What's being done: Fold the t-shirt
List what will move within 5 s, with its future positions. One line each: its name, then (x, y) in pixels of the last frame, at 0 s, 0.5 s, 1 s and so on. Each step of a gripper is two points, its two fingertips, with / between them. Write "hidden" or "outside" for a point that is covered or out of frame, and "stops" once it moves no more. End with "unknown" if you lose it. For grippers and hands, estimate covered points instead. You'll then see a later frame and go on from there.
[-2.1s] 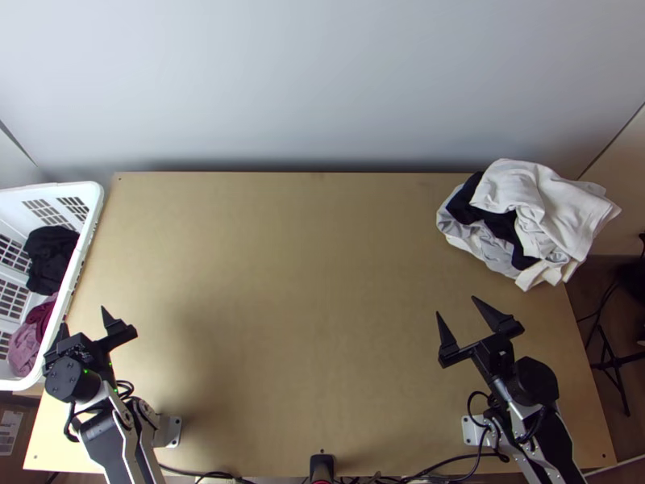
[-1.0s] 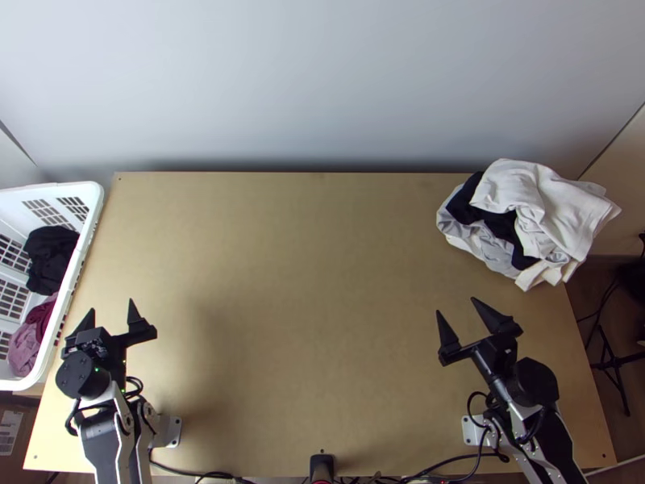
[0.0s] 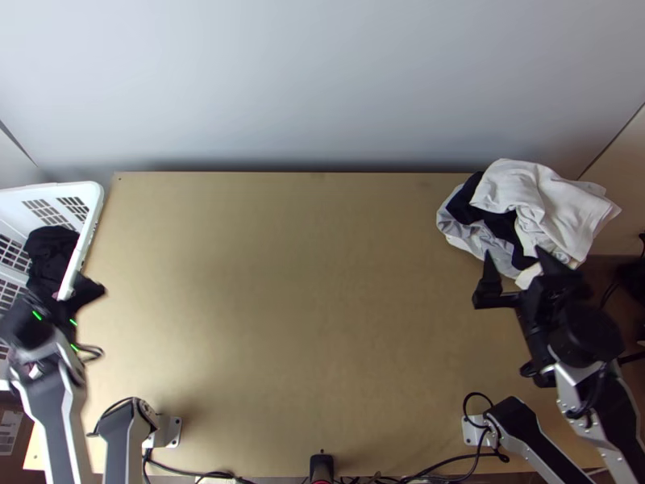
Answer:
maroon t-shirt: hidden (40, 319) (40, 319) (40, 319) (40, 318) (36, 309) (31, 277) (62, 235) (94, 193) (166, 223) (254, 280)
robot's left gripper: (44, 291)/(83, 271) outside/(20, 252) (7, 298)/(30, 271) (30, 318)/(51, 295) (52, 321)/(64, 308) (25, 290)/(25, 289) outside outside outside (170, 141)/(170, 141) (314, 267)/(315, 267)
robot's right gripper: (481, 250)/(533, 244) (494, 238)/(551, 230) (487, 246)/(542, 230) (480, 251)/(530, 230) (478, 262)/(525, 238) (474, 268)/(519, 243) (473, 268)/(518, 242) (480, 275)/(528, 249) (492, 278)/(542, 254) (506, 277)/(559, 257) (514, 277)/(569, 261)

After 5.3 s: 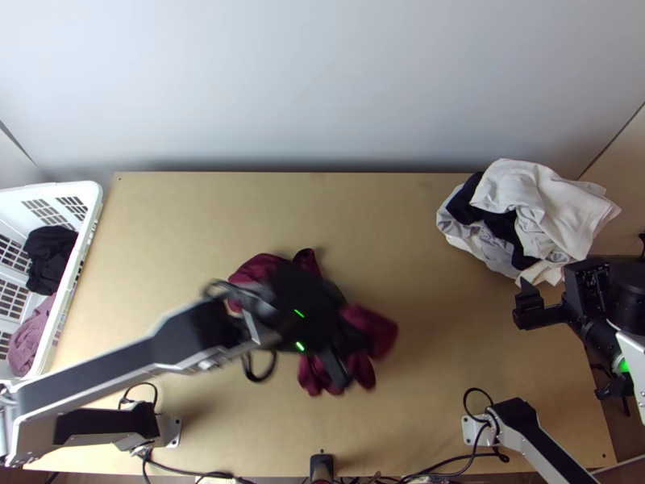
maroon t-shirt: (312, 318) (320, 331) (327, 344) (333, 355) (333, 355) (333, 355) (337, 344) (341, 330) (346, 322) (350, 321) (347, 317)
robot's left gripper: (372, 339)/(372, 340) (354, 318)/(379, 352) (264, 246)/(295, 260) (214, 258)/(245, 261) (204, 267)/(234, 269) (212, 275)/(242, 279) (238, 295)/(266, 308) (236, 298)/(263, 311) (226, 294)/(253, 305) (234, 301)/(245, 305) (235, 283)/(235, 283)
robot's right gripper: (515, 278)/(570, 263) (491, 282)/(540, 262) (397, 268)/(430, 241) (324, 282)/(347, 257) (299, 294)/(318, 272) (307, 281)/(308, 280) (339, 224)/(339, 224) (389, 197)/(390, 197) (420, 190)/(421, 190) (431, 191)/(431, 191) (434, 187)/(434, 187)

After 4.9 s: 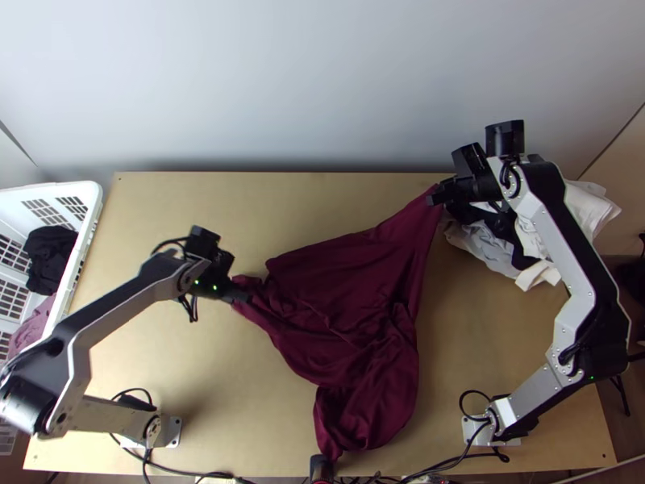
maroon t-shirt: (351, 321) (331, 301) (286, 214) (266, 203) (246, 192) (258, 175) (252, 151) (237, 212) (251, 233) (265, 254) (274, 269)
robot's left gripper: (238, 294)/(238, 294) (187, 209)/(187, 209) (66, 109)/(66, 109) outside outside (34, 12)/(34, 12) outside outside outside (122, 97)/(122, 97) (148, 118)/(182, 114)
robot's right gripper: (434, 190)/(434, 190) (446, 156)/(447, 155) (464, 104)/(465, 104) (431, 68)/(432, 67) (409, 88)/(409, 88) (446, 76)/(447, 76) (483, 44)/(484, 43) (513, 61)/(514, 60) (440, 147)/(440, 146) (419, 167)/(420, 166) (414, 181)/(414, 180)

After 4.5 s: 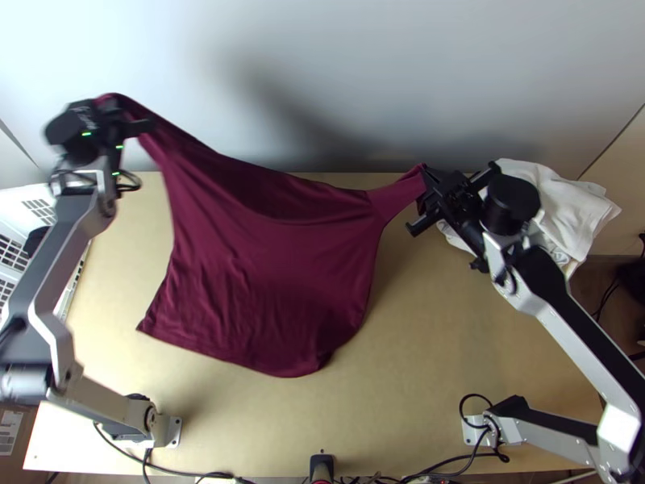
maroon t-shirt: (265, 254) (274, 269) (274, 270) (274, 270) (274, 270) (274, 270) (280, 254) (285, 238) (301, 212) (312, 191) (313, 227)
robot's left gripper: (122, 97)/(122, 97) (148, 118)/(182, 114) (209, 185)/(244, 192) (275, 286)/(300, 310) (301, 338)/(319, 368) (311, 348)/(325, 372) (313, 343)/(313, 343) (288, 267)/(288, 267) (230, 187)/(230, 187) (97, 120)/(97, 120) outside
robot's right gripper: (419, 167)/(420, 166) (414, 181)/(414, 180) (414, 190)/(415, 190) (413, 194)/(413, 194) (413, 194)/(413, 194) (417, 189)/(417, 189) (424, 184)/(424, 184) (443, 168)/(443, 168) (485, 139)/(485, 138) (578, 109)/(578, 109) outside

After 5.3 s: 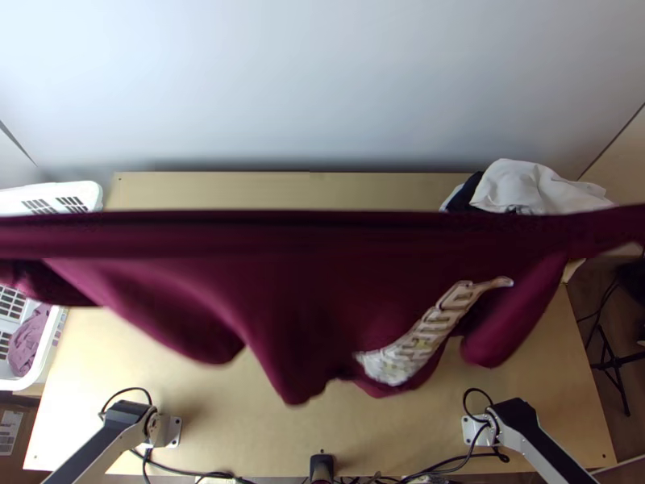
maroon t-shirt: (322, 282) (321, 305) (317, 313) (310, 302) (305, 293) (302, 284) (300, 280) stops
robot's left gripper: outside (117, 234)/(117, 234) (186, 246)/(186, 246) (191, 213)/(191, 213) (197, 198)/(197, 198) (202, 192)/(202, 192) (192, 184)/(209, 186) (170, 185)/(198, 186) (192, 188)/(217, 190) (209, 185)/(233, 188) (211, 187)/(233, 191)
robot's right gripper: outside (592, 177)/(592, 177) (455, 166)/(455, 166) (409, 155)/(410, 155) (390, 155)/(390, 155) (386, 155)/(386, 154) (378, 152)/(378, 151) (374, 152)/(374, 152) (375, 150)/(376, 150) stops

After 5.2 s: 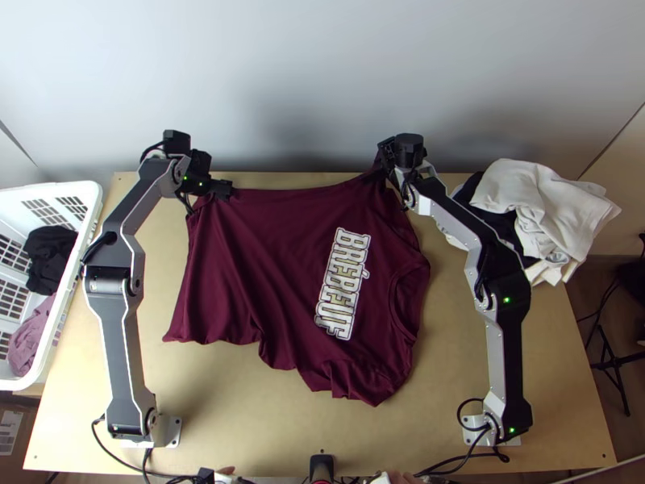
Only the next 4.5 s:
maroon t-shirt: (299, 279) (299, 279) (299, 277) (298, 270) (296, 262) (295, 261) (295, 265) stops
robot's left gripper: (209, 188)/(231, 193) (204, 190)/(222, 193) (208, 189)/(208, 189) (191, 167)/(191, 167) (179, 141)/(179, 141) (201, 167)/(201, 167) (201, 179)/(215, 177) (205, 172)/(222, 170) (212, 173)/(214, 173) (203, 153)/(203, 153)
robot's right gripper: (381, 152)/(382, 152) (382, 152)/(382, 152) (382, 152)/(383, 152) (391, 146)/(392, 146) (401, 132)/(401, 132) (400, 143)/(400, 143) (392, 153)/(392, 153) (387, 156)/(387, 156) (386, 155)/(386, 155) (394, 146)/(394, 146)

